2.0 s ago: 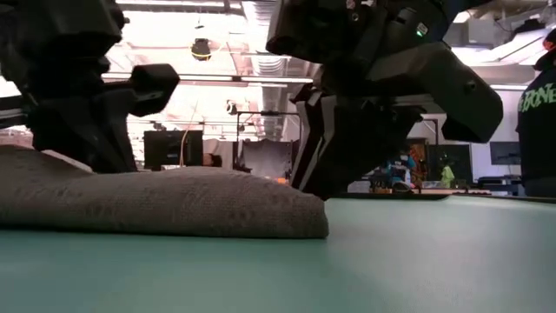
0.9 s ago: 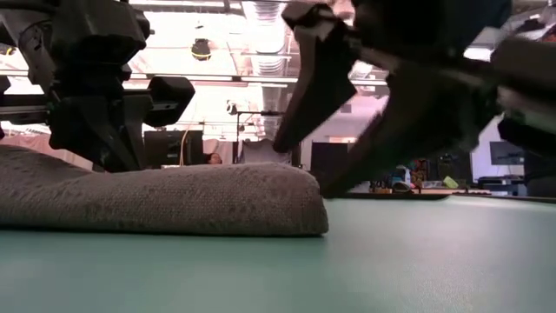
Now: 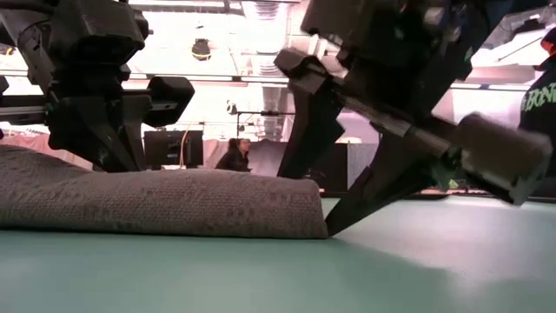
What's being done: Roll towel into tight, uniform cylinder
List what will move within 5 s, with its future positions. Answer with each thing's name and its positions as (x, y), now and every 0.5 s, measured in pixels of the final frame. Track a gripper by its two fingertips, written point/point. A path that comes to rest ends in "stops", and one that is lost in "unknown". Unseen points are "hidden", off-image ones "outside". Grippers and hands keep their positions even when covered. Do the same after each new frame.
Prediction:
grey towel: (143, 198) (137, 197) (142, 186) (178, 166) (198, 180) (239, 187) (250, 187) (282, 188) (280, 185) (278, 182) (270, 181)
robot's left gripper: (155, 169)/(155, 169) (153, 168)/(153, 168) (153, 160)/(153, 160) (147, 161)/(147, 161) (145, 163)/(145, 163) (181, 149)/(181, 149) (215, 166)/(215, 166) (220, 218)/(220, 218) (213, 222)/(213, 222) stops
robot's right gripper: (326, 238)/(278, 192) (298, 239)/(287, 224) (275, 159)/(275, 159) (301, 139)/(301, 140) (324, 145)/(325, 145) (372, 169)/(373, 169) (380, 170)/(381, 170) (406, 173)/(406, 173) (395, 177)/(395, 176) (360, 163)/(360, 163) (367, 181)/(367, 181)

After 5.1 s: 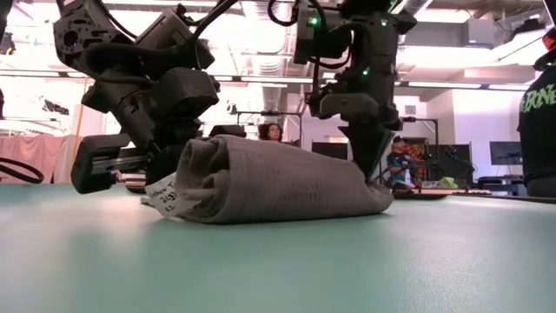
grey towel: (268, 182) (268, 180) (265, 182) (265, 187) (263, 188) (261, 189) (257, 189) (236, 192) (223, 192) (218, 190) (205, 186)
robot's left gripper: (215, 217)/(215, 217) (232, 127)/(232, 127) (248, 104)/(248, 104) (258, 136)/(258, 136) (232, 176)/(232, 176) (211, 195)/(211, 195) (194, 208)/(194, 208) (145, 231)/(145, 231) (130, 236)/(130, 236) (132, 228)/(132, 228) (121, 211)/(121, 211)
robot's right gripper: (363, 184)/(363, 184) (365, 197)/(365, 197) (359, 197)/(360, 197) (356, 197)/(356, 197) (346, 179)/(347, 179) (344, 155)/(345, 155) (320, 124)/(315, 122) (269, 142)/(265, 138) (235, 183)/(233, 178) (262, 210)/(260, 207) (267, 177)/(267, 175)

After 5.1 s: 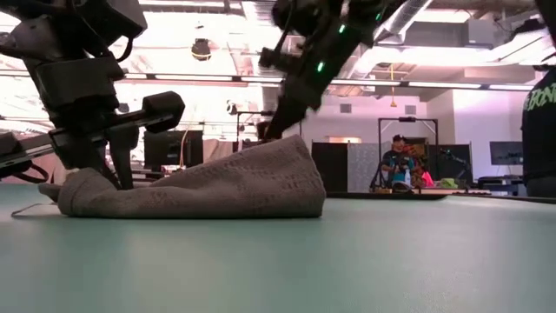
grey towel: (202, 185) (202, 185) (194, 189) (186, 193) (184, 195) (193, 195) (196, 196) (191, 198) (178, 195) (170, 187) (162, 180)
robot's left gripper: (118, 212)/(118, 212) (123, 211)/(123, 211) (144, 178)/(144, 178) (177, 153)/(177, 153) (196, 196)/(196, 196) (187, 219)/(187, 219) (186, 220)/(186, 220) (185, 221)/(185, 221) (170, 224)/(170, 224) (156, 226)/(156, 226) (147, 226)/(147, 226)
robot's right gripper: (265, 144)/(265, 142) (246, 87)/(235, 83) (261, 195)/(256, 185) (248, 189)/(245, 181) (269, 126)/(261, 122) (334, 190)/(301, 168) (331, 207)/(297, 184) (334, 249)/(305, 227) (316, 198)/(314, 197) (292, 141)/(292, 141) (281, 142)/(281, 143)

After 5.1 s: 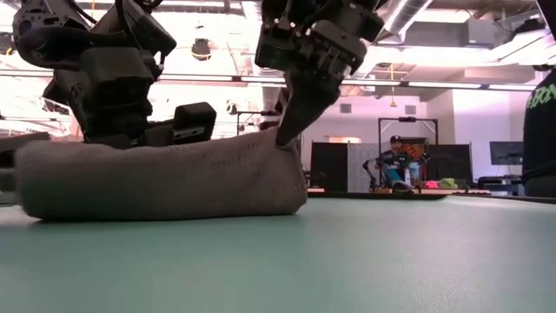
grey towel: (161, 178) (161, 185) (161, 192) (158, 194) (146, 193) (128, 192) (117, 191) (117, 191) (117, 191) (120, 188) (122, 187)
robot's left gripper: (144, 227)/(144, 227) (125, 230)/(125, 230) (129, 233)/(129, 233) (136, 229)/(136, 229) (139, 213)/(139, 213) (107, 220)/(107, 220) (91, 219)/(91, 219) (94, 218)/(94, 218) (94, 218)/(94, 218) (96, 218)/(96, 218) (102, 216)/(102, 216)
robot's right gripper: (282, 145)/(280, 147) (318, 152)/(312, 157) (274, 137)/(266, 138) (233, 167)/(228, 165) (248, 201)/(244, 200) (245, 190)/(244, 186) (242, 166)/(241, 166) (235, 182)/(236, 182) (230, 198)/(234, 198) (230, 173)/(230, 174) (200, 113)/(204, 120)

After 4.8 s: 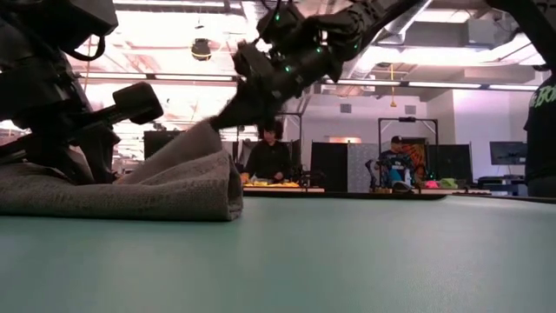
robot's left gripper: (97, 217)/(97, 217) (101, 215)/(101, 215) (102, 214)/(102, 214) (104, 213)/(104, 213) (105, 212)/(105, 212) (111, 210)/(111, 210) (110, 211)/(110, 211) (111, 210)/(111, 210) (112, 209)/(112, 209) (114, 209)/(114, 209) (103, 213)/(103, 213)
robot's right gripper: (214, 123)/(216, 126) (214, 138)/(221, 141) (239, 175)/(252, 184) (216, 183)/(231, 194) (213, 180)/(214, 181) (192, 164)/(193, 164) (221, 178)/(236, 182) (218, 198)/(236, 203) (222, 190)/(223, 190) (205, 178)/(205, 178) (222, 156)/(223, 154)

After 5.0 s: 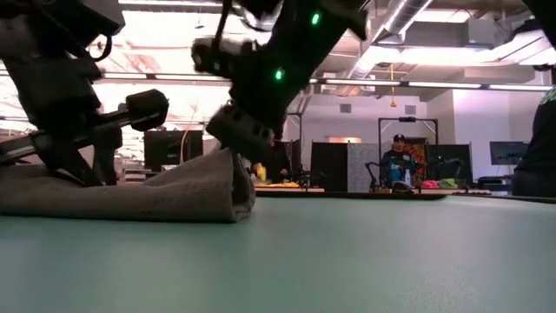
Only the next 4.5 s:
grey towel: (124, 192) (117, 194) (114, 197) (118, 197) (120, 197) (121, 196) (118, 200) (118, 197) (112, 184) (106, 174)
robot's left gripper: (103, 213)/(103, 213) (66, 222)/(66, 222) (64, 215)/(63, 215) (84, 201)/(84, 201) (156, 97)/(156, 97) (101, 148)/(101, 148) (94, 214)/(94, 214) (86, 216)/(86, 216) (75, 215)/(75, 215) (67, 212)/(67, 212)
robot's right gripper: (222, 156)/(223, 154) (271, 182)/(272, 174) (249, 137)/(244, 130) (235, 117)/(207, 90) (241, 158)/(210, 124) (253, 226)/(213, 184) (240, 254)/(210, 212) (220, 182)/(219, 179) (234, 170)/(235, 171) (217, 165)/(219, 166)

